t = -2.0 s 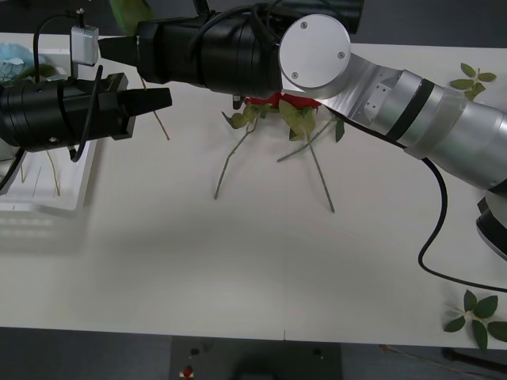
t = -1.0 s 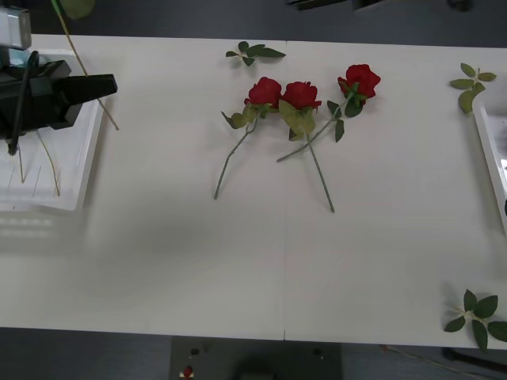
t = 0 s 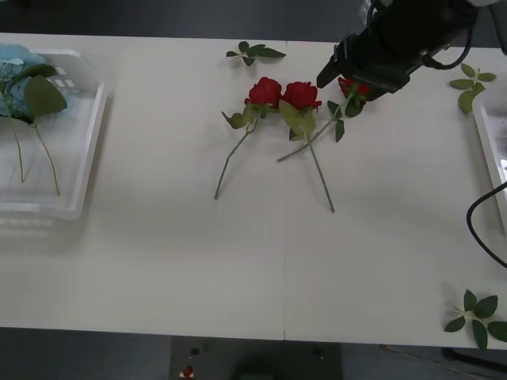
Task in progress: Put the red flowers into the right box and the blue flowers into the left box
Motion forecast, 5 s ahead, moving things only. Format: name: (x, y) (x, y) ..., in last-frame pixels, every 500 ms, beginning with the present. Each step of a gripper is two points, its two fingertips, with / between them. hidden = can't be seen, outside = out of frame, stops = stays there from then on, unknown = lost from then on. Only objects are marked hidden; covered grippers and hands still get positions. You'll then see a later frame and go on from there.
blue flower: hidden hidden hidden (8, 77) (8, 87) (10, 93) (14, 97) (18, 101) stops
red rose with dark leaves: (337, 109) (337, 109) (337, 109) (337, 109) (337, 109) (337, 110) (340, 113) (342, 117) (362, 98) (394, 65) (462, 30)
left gripper: outside outside outside (9, 136)/(8, 133) (14, 151)/(13, 147) (11, 153)/(9, 149) outside outside outside (111, 120)/(110, 116) (157, 123)/(156, 118)
right gripper: (318, 82)/(367, 98) (309, 84)/(352, 108) (320, 100)/(354, 124) (325, 115)/(353, 138) (314, 122)/(340, 143) (323, 125)/(340, 140) (328, 130)/(340, 140) (334, 134)/(340, 139) (355, 117)/(359, 120) (388, 86)/(392, 88) outside

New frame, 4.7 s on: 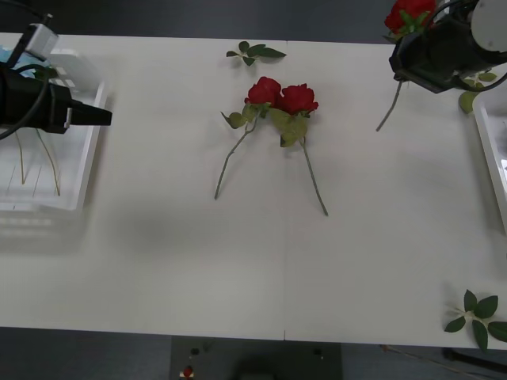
red rose with dark leaves: (406, 51) (500, 16) hidden hidden hidden hidden hidden hidden hidden hidden hidden
red rose with bent stem: (250, 127) (250, 127) (250, 127) (250, 127) (250, 127) (250, 127) (250, 127) (250, 127) (250, 127) (248, 126) (241, 121)
left gripper: (111, 120)/(110, 116) (187, 125)/(186, 120) (221, 139)/(222, 131) (257, 144)/(259, 136) (275, 147)/(279, 138) (268, 147)/(273, 135) (256, 147)/(263, 133) (245, 147)/(254, 134) (243, 146)/(250, 138) (239, 141)/(243, 137) (232, 136)/(235, 133)

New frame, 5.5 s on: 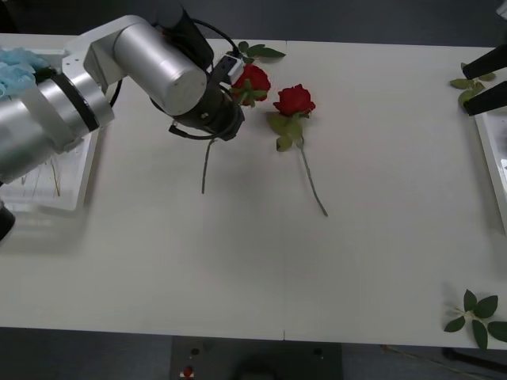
red rose with bent stem: (234, 117) (235, 93) (236, 70) (281, 60) (312, 60) (326, 65) (337, 67) (344, 66) (348, 68) (405, 49) (497, 14)
left gripper: (224, 131)/(227, 128) (229, 107)/(229, 104) (233, 82)/(231, 80) (284, 74)/(281, 72) (318, 77)/(315, 75) (330, 84)/(327, 81) (342, 85)/(339, 82) (348, 83)/(345, 81) (351, 89)/(336, 81) (304, 64)/(282, 53) (224, 13)/(204, 4)
right gripper: (464, 72)/(467, 108) (437, 82)/(438, 112) (409, 92)/(409, 116) (381, 118)/(384, 141) (349, 129)/(345, 151) (319, 137)/(306, 155) (304, 142)/(293, 151) (301, 142)/(295, 143) (303, 141)/(299, 142) (374, 122)/(370, 123) (488, 90)/(486, 91)

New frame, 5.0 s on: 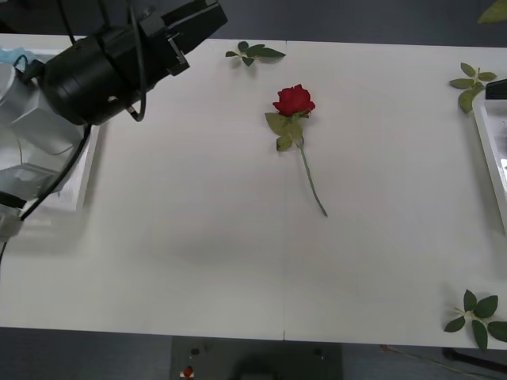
left gripper: (224, 13)/(204, 4) (159, 88)/(157, 58) (107, 163)/(126, 115) (113, 212)/(157, 158) (129, 222)/(175, 167) (149, 224)/(188, 172) (202, 209)/(204, 157) (188, 208)/(177, 156) (205, 213)/(186, 170) (213, 223)/(194, 181) (221, 234)/(202, 192)
right gripper: (488, 90)/(486, 91) outside outside outside outside outside outside (449, 105)/(450, 110) (360, 110)/(362, 117) (322, 132)/(330, 143) (293, 152)/(306, 165)

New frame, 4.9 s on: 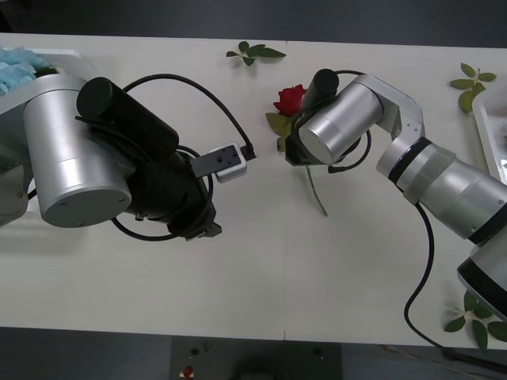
red rose with light leaves: (297, 138) (297, 138) (299, 139) (391, 73) hidden hidden hidden hidden hidden hidden hidden
left gripper: (220, 231)/(201, 190) (223, 244)/(204, 201) (203, 269)/(182, 221) (194, 267)/(175, 219) (187, 264)/(170, 218) (186, 244)/(174, 199) (160, 211)/(155, 165) (155, 206)/(155, 159) (151, 202)/(155, 153) (148, 198)/(155, 148) (154, 199)/(161, 150)
right gripper: (292, 150)/(304, 163) (298, 164)/(314, 173) (304, 169)/(309, 172) (398, 96)/(403, 99) outside outside outside outside outside outside outside

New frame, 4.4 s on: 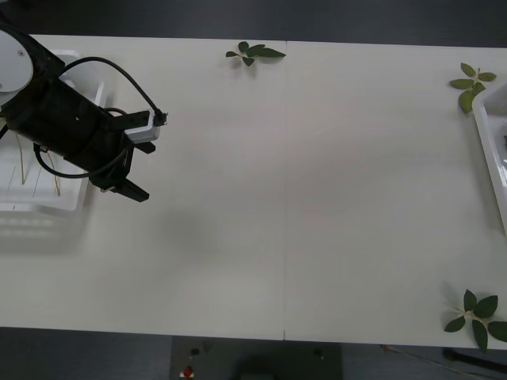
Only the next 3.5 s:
left gripper: (147, 198)/(154, 148) (153, 199)/(160, 149) (159, 200)/(165, 151) (156, 256)/(157, 199) (161, 268)/(158, 207) (199, 262)/(194, 201) (194, 255)/(190, 195) (194, 255)/(190, 195)
right gripper: outside outside outside (477, 59)/(475, 108) (345, 119)/(350, 173) (321, 142)/(319, 195) (337, 139)/(337, 190) (348, 138)/(347, 189)

